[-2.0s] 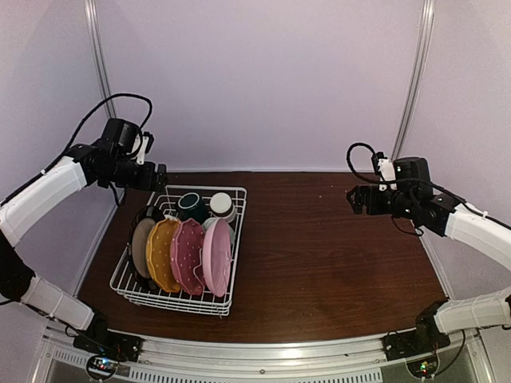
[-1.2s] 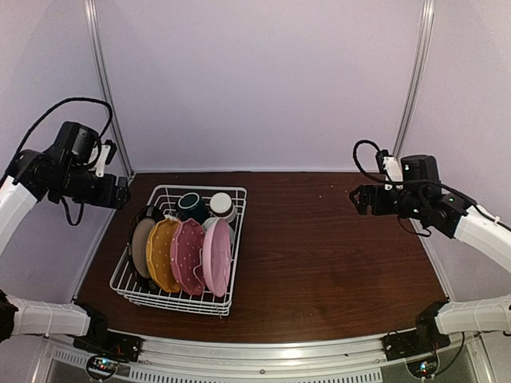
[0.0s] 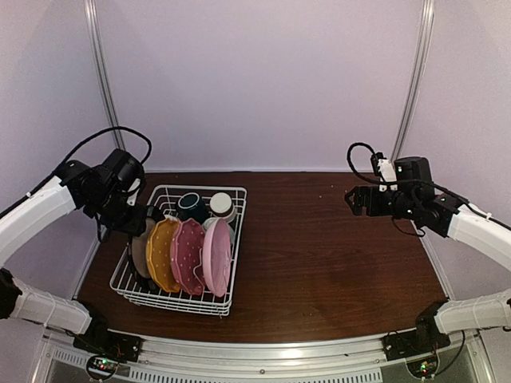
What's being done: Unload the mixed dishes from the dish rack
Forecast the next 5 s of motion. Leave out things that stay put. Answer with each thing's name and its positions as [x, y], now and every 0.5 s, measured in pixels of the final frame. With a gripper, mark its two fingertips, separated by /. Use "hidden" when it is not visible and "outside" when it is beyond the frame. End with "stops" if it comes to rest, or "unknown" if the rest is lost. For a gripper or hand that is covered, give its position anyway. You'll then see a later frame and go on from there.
cream plate with dark striped rim: [146, 247] [145, 247] [145, 247] [141, 236] [127, 210] [144, 183] [190, 158] [239, 165] [255, 164] [260, 161] [270, 174]
robot's left gripper: [129, 225]/[145, 229] [133, 226]/[142, 228] [135, 225]/[139, 226] [131, 213]/[134, 214] [112, 182]/[116, 183] [110, 155]/[114, 155] [168, 131]/[171, 131] [220, 142]/[222, 143] [233, 140]/[235, 140] [237, 140]/[239, 140] [229, 131]/[245, 128]
robot's right gripper: [345, 198]/[373, 197] [345, 198]/[373, 197] [345, 198]/[373, 197] [345, 197]/[373, 196] [345, 197]/[373, 196] [348, 190]/[375, 190] [343, 174]/[367, 175] [327, 163]/[340, 168] [299, 177]/[307, 182] [293, 177]/[294, 179] [296, 190]/[297, 191]

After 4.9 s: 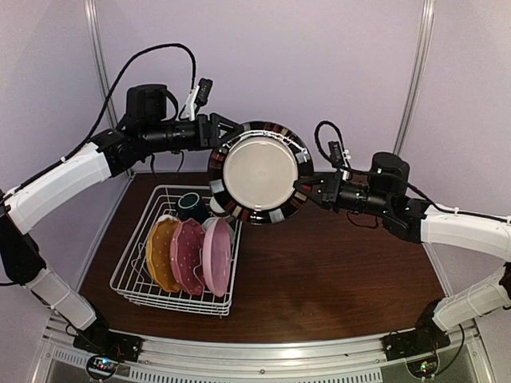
cream plate with dark striped rim: [260, 172] [298, 177] [325, 181] [318, 189] [313, 196] [313, 200] stops
robot's left gripper: [233, 132]/[243, 130] [210, 123]/[234, 119] [189, 126]/[216, 122] [181, 137]/[210, 135] [178, 137]/[208, 136] [179, 142]/[209, 142] [176, 141]/[207, 141] [166, 148]/[197, 149] [135, 181]/[167, 184] [128, 228]/[157, 233] [143, 238]/[163, 240]
robot's right gripper: [294, 184]/[295, 185] [329, 186]/[330, 187] [351, 195]/[352, 196] [338, 196]/[338, 197] [334, 205]/[334, 206] [333, 209]/[334, 210] [333, 205]/[336, 211] [334, 203]/[341, 215] [344, 181]/[360, 198] [355, 159]/[374, 173] [358, 144]/[379, 156]

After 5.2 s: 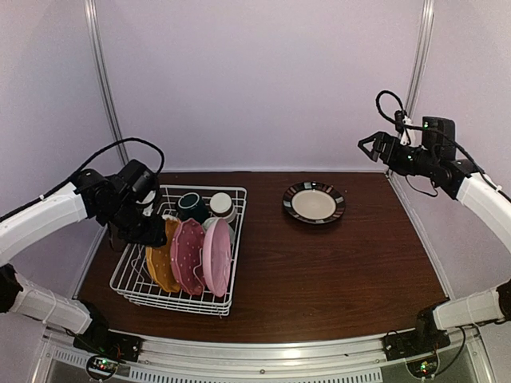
yellow polka-dot plate: [164, 255] [164, 255] [163, 252] [159, 238] [156, 209] [166, 171] [201, 160] [221, 162] [230, 161] [231, 160] [236, 167]
robot's left gripper: [149, 240]/[165, 241] [156, 244]/[169, 245] [155, 243]/[162, 243] [148, 225]/[155, 226] [134, 198]/[142, 199] [149, 158]/[156, 158] [186, 152]/[191, 151] [205, 149]/[209, 148] [210, 152]/[214, 151] [211, 152]/[215, 150] [208, 149]/[215, 146]
robot's right gripper: [359, 144]/[379, 156] [359, 143]/[380, 155] [359, 143]/[380, 155] [358, 144]/[379, 155] [358, 142]/[378, 154] [337, 142]/[354, 151] [293, 160]/[307, 165] [265, 177]/[274, 182] [257, 177]/[262, 181] [260, 178]/[261, 179] [263, 183]/[265, 184]

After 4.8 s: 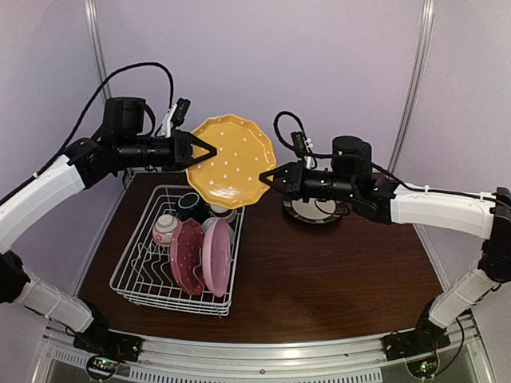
yellow polka-dot plate: [232, 161] [242, 175] [288, 169] [309, 177] [312, 185] [313, 188] [312, 192] [312, 194] [314, 196] [316, 198] [318, 200]
robot's left gripper: [211, 153]/[215, 151] [196, 149]/[217, 140] [180, 149]/[205, 141] [171, 150]/[197, 143] [166, 156]/[194, 149] [165, 161]/[192, 154] [165, 162]/[193, 156] [165, 163]/[193, 157] [165, 163]/[193, 157] [163, 162]/[191, 156] [158, 162]/[187, 156]
robot's right gripper: [260, 178]/[262, 180] [273, 187]/[275, 189] [320, 175]/[322, 177] [331, 194]/[333, 197] [332, 197]/[334, 199] [331, 201]/[332, 203] [331, 203]/[332, 206] [330, 206]/[332, 209] [329, 201]/[334, 208] [329, 199]/[338, 211] [331, 199]/[344, 210]

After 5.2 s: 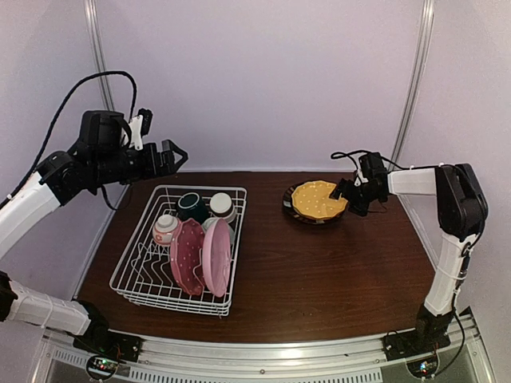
robot's left gripper: [158, 163]/[186, 156] [157, 162]/[186, 156] [157, 162]/[185, 156] [157, 162]/[185, 156] [157, 163]/[185, 156] [158, 164]/[187, 158] [148, 172]/[179, 168] [144, 214]/[173, 217] [156, 237]/[182, 242] [172, 246]/[191, 247] [177, 245]/[191, 245]
robot's right gripper: [330, 196]/[349, 209] [339, 202]/[350, 207] [341, 205]/[345, 207] [337, 206]/[339, 207] [336, 205]/[338, 206] [333, 196]/[347, 203] [350, 153]/[375, 163] [367, 168]/[398, 170] [371, 178]/[401, 180] [363, 182]/[393, 185] [360, 183]/[389, 186]

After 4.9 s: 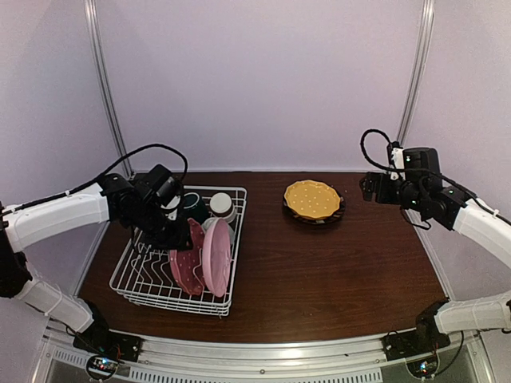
pink polka-dot plate: [188, 256] [184, 256] [177, 252] [175, 241] [174, 221] [175, 196] [191, 182] [219, 178] [229, 177] [232, 177] [241, 195]
plain light pink plate: [216, 258] [211, 259] [206, 262] stops
robot's left gripper: [178, 246]/[191, 246] [174, 238]/[183, 238] [170, 234]/[178, 235] [167, 220]/[175, 221] [161, 201]/[169, 203] [154, 179]/[161, 181] [168, 152]/[174, 152] [195, 160]/[200, 160] [205, 161]/[210, 160] [207, 161]/[212, 160] [199, 155]/[218, 150]
robot's right gripper: [361, 183]/[390, 186] [358, 184]/[387, 187] [357, 184]/[386, 188] [357, 184]/[386, 187] [356, 183]/[385, 187] [345, 183]/[372, 187] [316, 175]/[337, 181] [271, 175]/[287, 179] [258, 184]/[266, 187] [264, 184]/[265, 185] [274, 194]/[275, 194]

